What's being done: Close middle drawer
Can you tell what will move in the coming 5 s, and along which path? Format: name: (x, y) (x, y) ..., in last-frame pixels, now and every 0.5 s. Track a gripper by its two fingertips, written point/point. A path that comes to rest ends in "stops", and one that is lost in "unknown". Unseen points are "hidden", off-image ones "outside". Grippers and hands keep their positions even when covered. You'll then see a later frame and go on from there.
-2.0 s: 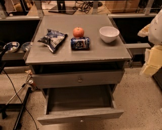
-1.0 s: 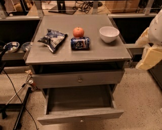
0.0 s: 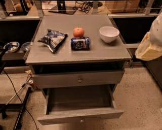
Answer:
robot gripper: (136, 57)/(135, 54) (131, 76)/(130, 73) (125, 84)/(124, 82) (121, 90)/(120, 88) (118, 95)/(117, 93) (110, 103)/(109, 100) (104, 113)/(103, 110) (101, 118)/(100, 115) (99, 122)/(98, 119) (97, 126)/(96, 124) (94, 128)/(93, 127)

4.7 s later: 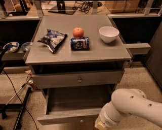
robot gripper: (96, 127)/(95, 125) (93, 128)/(92, 127) (90, 129)/(89, 129) (91, 129)/(90, 129) (91, 129)/(90, 129) (89, 129)/(88, 127) (87, 125)/(87, 124) (87, 123)/(86, 121) (86, 123)/(85, 122) (85, 121)/(85, 120) (85, 118)/(84, 117)

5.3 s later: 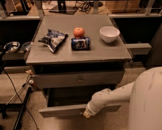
gray wooden drawer: (80, 101) (80, 101) (79, 101) (79, 100) (79, 99) (79, 99) (79, 99) (79, 98) (79, 98) stops
robot gripper: (84, 115)/(84, 114) (84, 115)/(84, 114) (86, 116)/(85, 114) (84, 114)/(84, 113) (82, 113)/(82, 111) (82, 112)/(81, 111) (81, 111)/(81, 110) (81, 111)/(80, 109) (81, 110)/(80, 109) (80, 109)/(79, 108) (79, 108)/(79, 107)

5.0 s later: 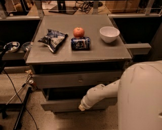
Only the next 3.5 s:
gray wooden drawer: (79, 97) (79, 95) (79, 94) (79, 93) stops
robot gripper: (79, 108)/(79, 107) (78, 105)/(78, 104) (78, 102)/(77, 101) (77, 100)/(77, 99) (77, 99)/(76, 97) (77, 99)/(77, 97) (80, 101)/(79, 100) (83, 105)/(83, 103)

